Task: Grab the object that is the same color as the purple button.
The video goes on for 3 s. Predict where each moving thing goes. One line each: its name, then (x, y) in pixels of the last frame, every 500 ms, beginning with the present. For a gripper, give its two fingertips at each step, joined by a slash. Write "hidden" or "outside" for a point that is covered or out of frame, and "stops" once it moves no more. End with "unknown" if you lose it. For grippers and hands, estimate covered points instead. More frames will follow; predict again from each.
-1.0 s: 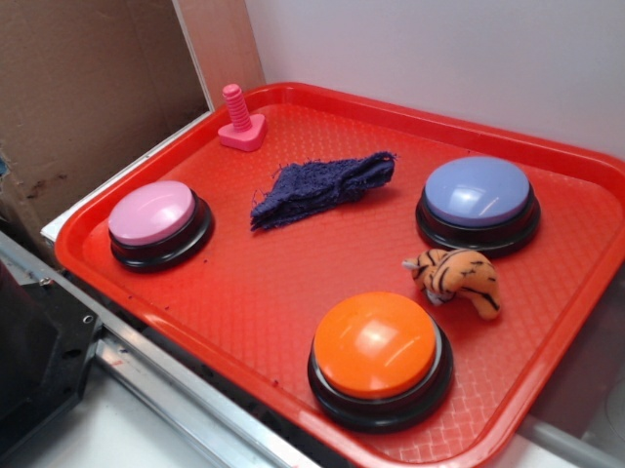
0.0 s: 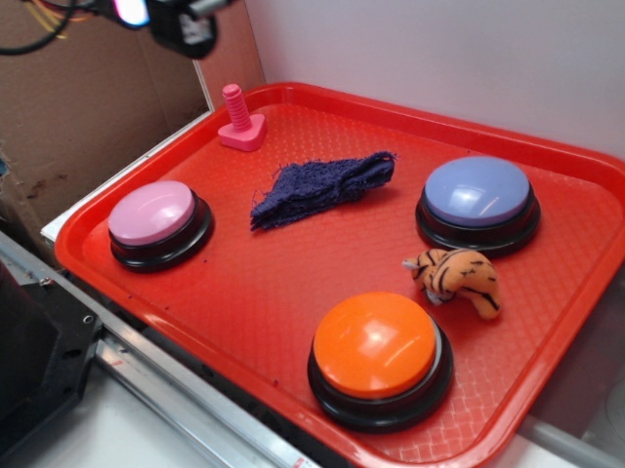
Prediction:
dark purple cloth: (319, 188) (319, 188) (319, 188) (320, 188) (320, 188) (306, 200) (259, 132)
robot's right gripper: (142, 31)/(193, 50) (250, 85)/(292, 121) (258, 74)/(299, 103) (287, 163)/(326, 196) (303, 193)/(334, 223) (292, 204)/(307, 220) (230, 132)/(245, 140)

